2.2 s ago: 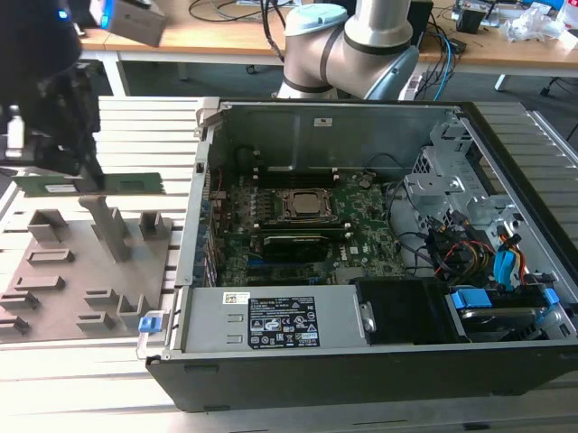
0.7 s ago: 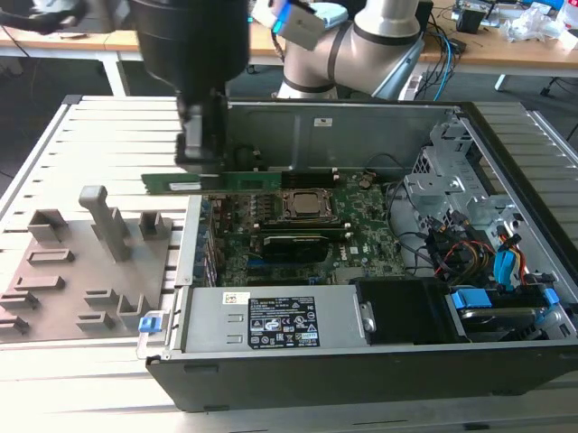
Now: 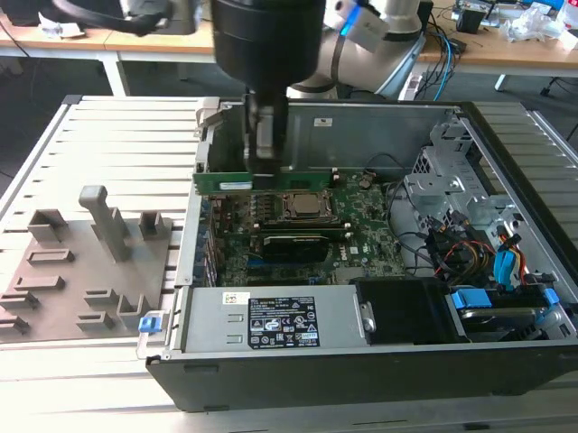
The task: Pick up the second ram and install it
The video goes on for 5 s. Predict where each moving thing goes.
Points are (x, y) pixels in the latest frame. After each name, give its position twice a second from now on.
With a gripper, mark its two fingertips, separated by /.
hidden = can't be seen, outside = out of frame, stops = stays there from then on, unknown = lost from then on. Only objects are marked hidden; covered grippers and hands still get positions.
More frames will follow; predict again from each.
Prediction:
green RAM stick with white label: (262, 182) (290, 182) (310, 182) (319, 183) (324, 180) (329, 170) (335, 163) (343, 161) stops
black robot gripper: (264, 188)/(265, 182) (292, 188)/(292, 182) (312, 188)/(312, 182) (322, 188)/(321, 183) (327, 186)/(326, 180) (332, 175)/(331, 170) (338, 167)/(337, 163) (345, 165)/(344, 161) stops

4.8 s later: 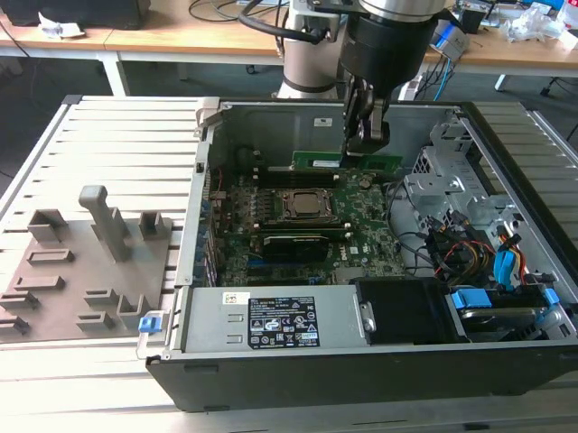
green RAM stick with white label: (347, 161) (346, 164) (346, 167) (345, 171) (344, 175) (344, 177) (343, 180) (343, 182) (342, 185) (341, 188) (340, 190)
black robot gripper: (350, 166)/(349, 161) (349, 168)/(348, 164) (348, 171)/(347, 167) (348, 175)/(347, 170) (347, 179)/(346, 174) (346, 181)/(345, 176) (345, 183)/(344, 179) (345, 186)/(344, 181) (344, 189)/(343, 184) (344, 191)/(343, 187) (343, 194)/(342, 189)

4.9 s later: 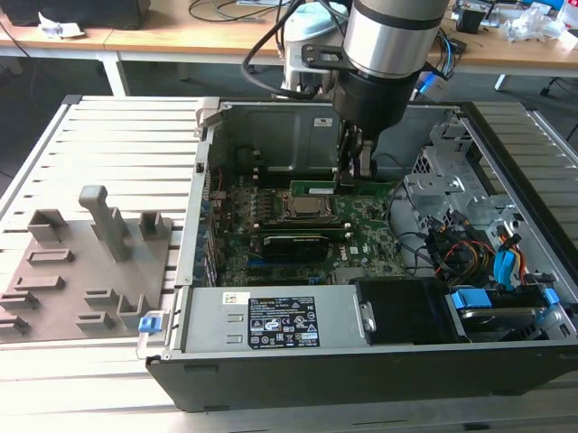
green RAM stick with white label: (340, 189) (339, 192) (338, 194) (337, 196) (332, 195) (328, 195) (327, 195) (326, 196) (326, 199) (324, 203) (324, 205)
black robot gripper: (343, 193)/(342, 189) (342, 196)/(341, 191) (341, 198)/(340, 194) (339, 199)/(338, 195) (334, 199)/(333, 195) (331, 198)/(330, 194) (329, 199)/(329, 195) (329, 200)/(328, 196) (328, 202)/(328, 198) (328, 206)/(327, 201) (327, 208)/(326, 204)

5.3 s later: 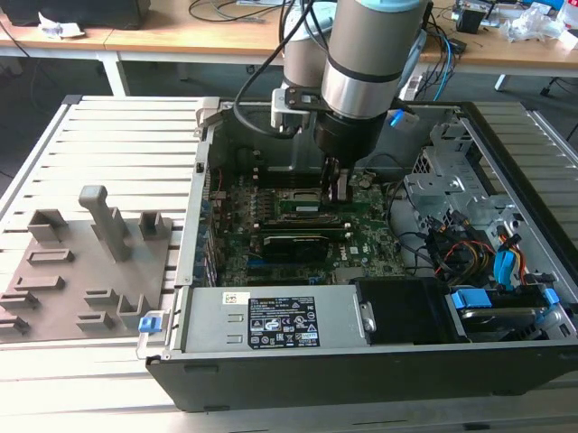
green RAM stick with white label: (324, 207) (323, 207) (320, 205) (313, 203) (309, 204) (308, 207) (307, 210) (306, 214) (305, 216) (304, 219) (303, 221)
black robot gripper: (327, 210)/(326, 206) (326, 210)/(325, 206) (324, 208)/(323, 203) (316, 206)/(315, 201) (312, 207)/(312, 202) (312, 210)/(311, 205) (311, 213)/(310, 209) (310, 216)/(309, 212) (309, 219)/(308, 215) (307, 222)/(307, 217) (307, 223)/(307, 219)

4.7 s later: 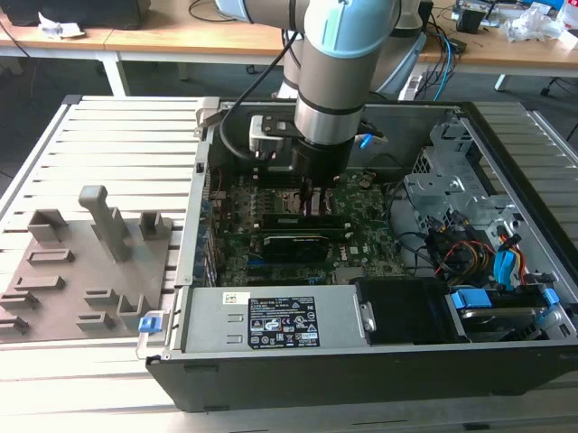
black robot gripper: (307, 223)/(307, 218) (306, 224)/(306, 219) (306, 224)/(306, 219) (306, 224)/(306, 219) (307, 223)/(307, 219) (306, 224)/(306, 220) (306, 226)/(306, 222) (306, 225)/(306, 217) (311, 211)/(311, 205) (322, 203)/(322, 199) (331, 210)/(331, 207)

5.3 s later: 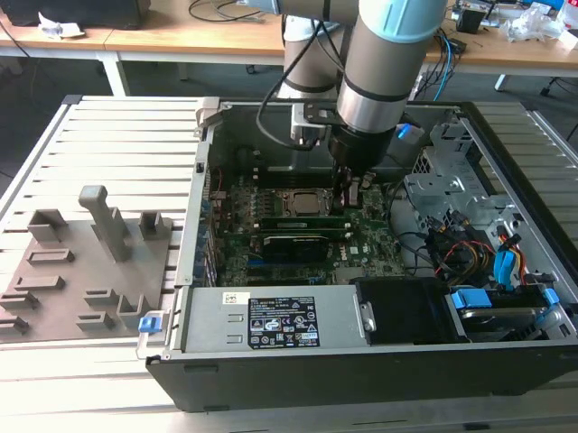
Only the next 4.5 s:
black robot gripper: (337, 215)/(336, 211) (337, 219)/(336, 216) (324, 219)/(323, 216) (303, 216)/(303, 213) (290, 219)/(290, 216) (281, 220)/(281, 217) (287, 213)/(287, 211) (292, 207)/(292, 204) (297, 201)/(297, 198) (301, 197)/(301, 194)

